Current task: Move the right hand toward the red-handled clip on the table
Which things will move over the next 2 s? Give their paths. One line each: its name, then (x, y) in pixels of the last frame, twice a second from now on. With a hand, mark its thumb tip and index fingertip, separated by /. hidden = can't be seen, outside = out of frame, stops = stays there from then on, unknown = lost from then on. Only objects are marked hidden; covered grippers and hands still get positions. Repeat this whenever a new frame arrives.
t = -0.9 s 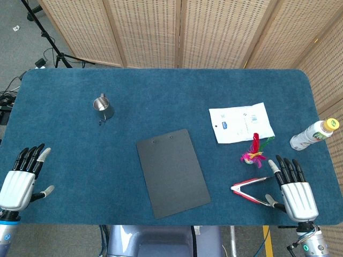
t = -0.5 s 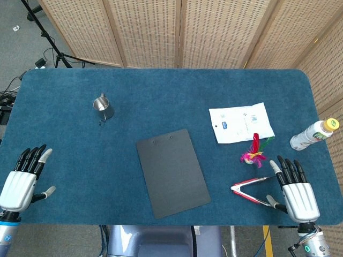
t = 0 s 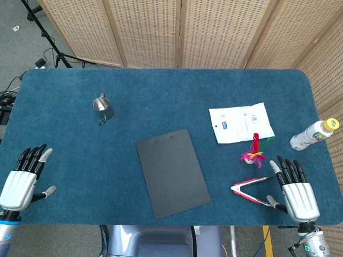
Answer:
right robot hand: (268, 196)/(271, 161) (271, 193)/(274, 160) (272, 193)/(271, 163) (263, 187)/(262, 158) (260, 184)/(258, 155)

